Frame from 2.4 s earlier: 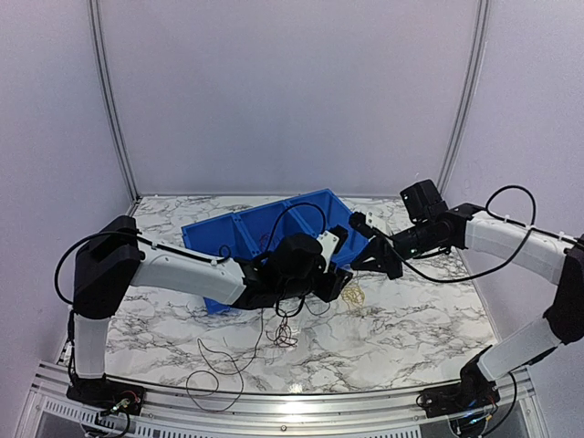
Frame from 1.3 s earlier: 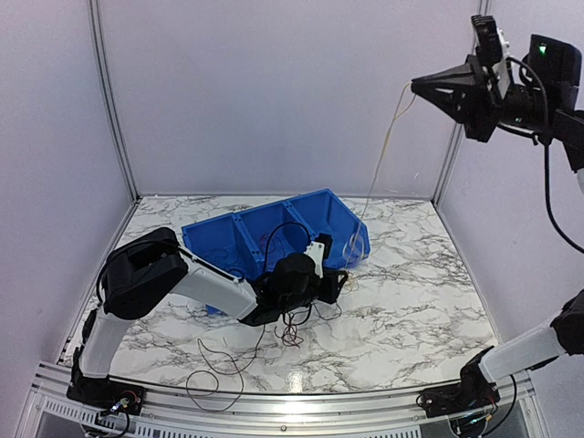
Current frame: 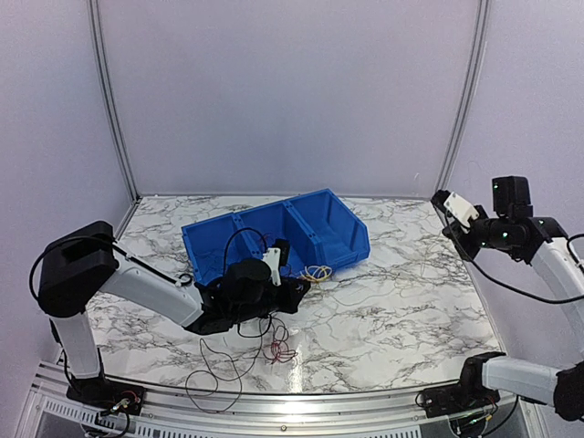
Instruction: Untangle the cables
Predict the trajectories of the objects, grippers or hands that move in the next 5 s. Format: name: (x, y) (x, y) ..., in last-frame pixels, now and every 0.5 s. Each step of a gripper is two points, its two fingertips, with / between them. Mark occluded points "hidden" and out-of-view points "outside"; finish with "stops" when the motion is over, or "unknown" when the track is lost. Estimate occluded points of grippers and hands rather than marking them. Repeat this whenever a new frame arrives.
white cable: (388, 283) (371, 313) (353, 322) (355, 331) (355, 332) (352, 330) (373, 280) (368, 229) (348, 202) (338, 204) (335, 230)
yellow cable: (316, 274) (306, 297) (304, 299) (301, 301) (298, 297) (295, 288) (297, 309) (304, 312) (308, 312) stops
robot's left gripper: (308, 285)/(309, 285) (301, 302)/(302, 302) (299, 303)/(299, 303) (298, 302)/(298, 302) (291, 306)/(292, 306) (288, 306)/(289, 306) (290, 312)/(290, 312) (292, 313)/(301, 312) (295, 309)/(308, 308) stops
robot's right gripper: (444, 231)/(444, 231) (391, 287)/(395, 263) (331, 328)/(329, 301) (312, 328)/(313, 304) (307, 327)/(307, 315) (321, 310)/(321, 310) (371, 172)/(371, 171) (377, 100)/(377, 100) (360, 58)/(360, 58) (340, 63)/(340, 63) (325, 190)/(330, 180)

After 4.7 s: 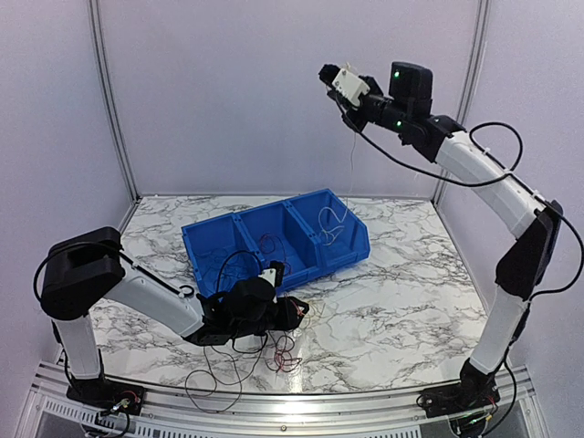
white cable: (337, 214) (334, 238) stops
yellow cable: (309, 312) (309, 312) (312, 311) (316, 310) (319, 310) (330, 249) (327, 181) (342, 190) (347, 188) (344, 199) (344, 201)
robot's left gripper: (295, 309)/(308, 308) (295, 309)/(307, 309) (301, 304)/(312, 305) (312, 303)/(319, 303) (316, 299)/(322, 299) (316, 306)/(322, 305) (317, 312)/(319, 311) (312, 313)/(321, 311) (312, 312)/(323, 311) (309, 314)/(320, 314) (308, 315)/(318, 314)
robot's right gripper: (331, 95)/(332, 95) (327, 212)/(334, 198) (325, 270)/(324, 251) (331, 321)/(325, 297) (327, 302)/(327, 302) (327, 226)/(327, 225) (368, 125)/(368, 124) (357, 144)/(357, 143) (353, 139)/(354, 139) (341, 174)/(342, 173) (343, 174)/(343, 173)

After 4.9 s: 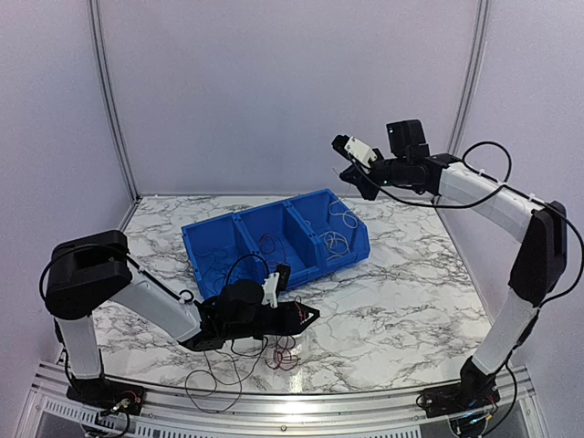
yellow cable: (342, 208) (348, 169) (332, 205) (334, 245) stops
long red cable: (284, 350) (284, 350) (284, 350) (286, 349) (299, 344) (303, 342) (304, 341) (306, 340) (306, 322) (309, 305) (322, 306)
dark red cable: (220, 372) (220, 372) (220, 372) (221, 372) (224, 373) (224, 373) (224, 373) (224, 373) (225, 373) (233, 369) (238, 369)
robot's left gripper: (308, 315)/(318, 314) (308, 315)/(318, 314) (307, 311)/(317, 311) (306, 306)/(317, 306) (323, 295)/(342, 300) (288, 315)/(308, 322) (279, 325)/(297, 332) (288, 344)/(298, 348) (289, 336)/(290, 336) (299, 297)/(300, 298) (312, 297)/(312, 298)
robot's right gripper: (342, 177)/(342, 177) (351, 120)/(351, 119) (331, 175)/(333, 173) (337, 235)/(342, 218) (345, 292)/(344, 273) (346, 291)/(346, 274) (336, 309)/(340, 297) (337, 291)/(337, 291) (351, 277)/(352, 277) (354, 259)/(353, 243) (323, 294)/(318, 274)

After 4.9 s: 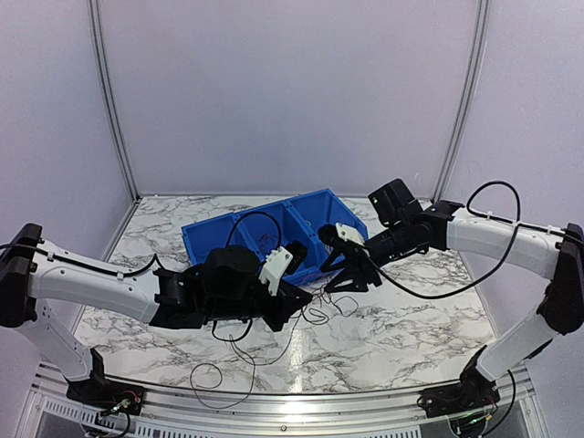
robot's left gripper: (310, 298)/(310, 299) (310, 292)/(316, 297) (297, 294)/(301, 296) (307, 297)/(309, 299) (309, 292)/(312, 293) (305, 288)/(305, 288) (303, 289)/(308, 292) (303, 285)/(303, 285) (282, 281)/(282, 281) (262, 277)/(263, 278) (286, 304)/(294, 307)
robot's right gripper: (326, 290)/(322, 271) (317, 293)/(317, 293) (319, 295)/(319, 295) (319, 294)/(319, 293) (319, 293)/(319, 293) (319, 293)/(319, 293) (319, 294)/(319, 293) (319, 295)/(319, 294) (322, 291)/(322, 290) stops

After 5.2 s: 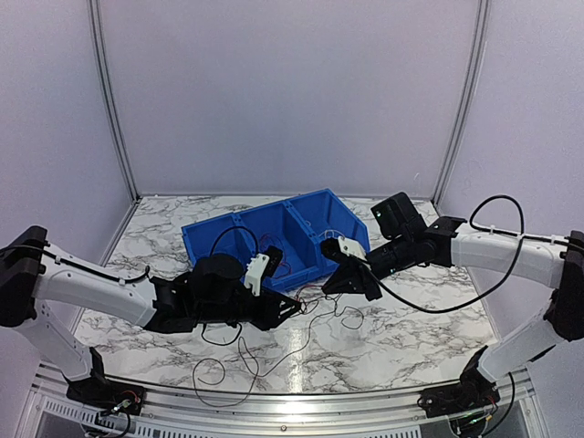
long red cable: (315, 306) (315, 306) (315, 306) (300, 292) (299, 295) (303, 297) (307, 298) (306, 288) (305, 284) (318, 269) (334, 232)
dark red cable: (241, 368) (241, 368) (241, 368) (249, 370) (327, 359) (362, 354) (362, 354) (362, 354) (361, 353) (357, 343) (351, 321)
robot's left gripper: (291, 303)/(299, 306) (289, 304)/(296, 307) (293, 303)/(293, 303) (260, 272)/(260, 272) (238, 269)/(238, 270) (254, 276)/(254, 276) (268, 275)/(268, 275) (256, 261)/(256, 261) (243, 253)/(244, 253) (213, 245)/(228, 248) (299, 253)/(321, 267)
robot's right gripper: (325, 290)/(324, 290) (325, 290)/(325, 289) (324, 295)/(324, 294) (331, 314)/(331, 313) (372, 266)/(373, 260) (345, 278)/(346, 254) (302, 280)/(301, 252) (297, 255)/(297, 255) (313, 236)/(313, 236) (334, 183)/(334, 182) (327, 142)/(327, 142)

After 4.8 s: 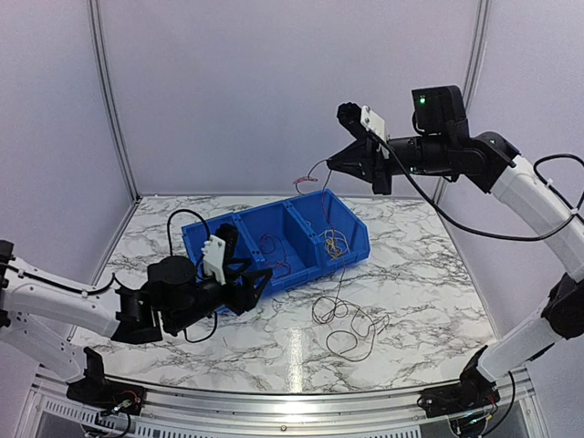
long red cable: (328, 254) (341, 207) (356, 172) (358, 170) (344, 229) (343, 300) (347, 318) (347, 315) (337, 276) (329, 205) (349, 148)
dark red cable: (353, 333) (349, 306) (346, 291) (306, 298) (262, 293) (261, 307) (268, 318) (267, 316) (262, 316) (256, 320) (257, 342)
robot's left gripper: (250, 261)/(271, 271) (335, 266)/(353, 277) (341, 295)/(347, 297) (309, 306)/(310, 306) (246, 282)/(246, 282) (259, 317)/(259, 317) (264, 318)/(264, 319) (263, 315)/(264, 315) (250, 309)/(250, 309) (235, 325)/(236, 326) (223, 327)/(232, 330)
robot's right gripper: (329, 165)/(329, 164) (336, 105)/(336, 104) outside outside (448, 115)/(448, 114) (426, 269)/(438, 251) (348, 306)/(350, 282) (318, 320)/(319, 300) (316, 209)/(316, 209) (352, 102)/(352, 102) (366, 35)/(367, 35)

